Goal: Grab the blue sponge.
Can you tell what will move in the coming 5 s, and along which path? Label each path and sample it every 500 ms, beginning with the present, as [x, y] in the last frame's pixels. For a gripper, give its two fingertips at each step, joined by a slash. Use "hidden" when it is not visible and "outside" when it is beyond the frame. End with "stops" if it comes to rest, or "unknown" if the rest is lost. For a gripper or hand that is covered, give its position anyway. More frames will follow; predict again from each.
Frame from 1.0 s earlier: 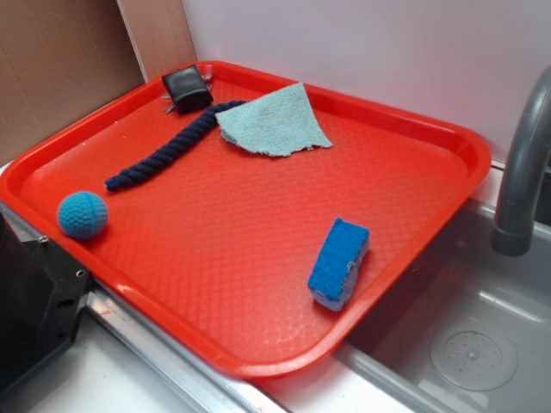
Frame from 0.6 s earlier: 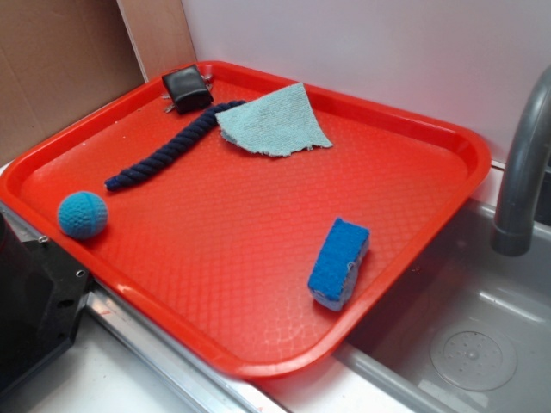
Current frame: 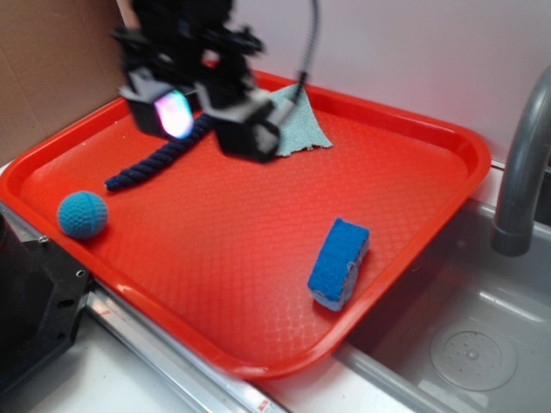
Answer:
blue sponge: [339, 264] [339, 264] [339, 264] [310, 265] [275, 268] [274, 271] [274, 271] [274, 271] [277, 270] [268, 267] [252, 280]
robot's right gripper: [180, 135]/[248, 150] [270, 210]/[343, 224] [325, 234]/[400, 254] [283, 225]/[349, 246] [248, 229]/[312, 253] [192, 159]/[278, 148] [190, 227]/[276, 208] [209, 279]/[292, 260] [237, 297]/[320, 277] [234, 274]/[316, 252] [208, 307]/[291, 288]

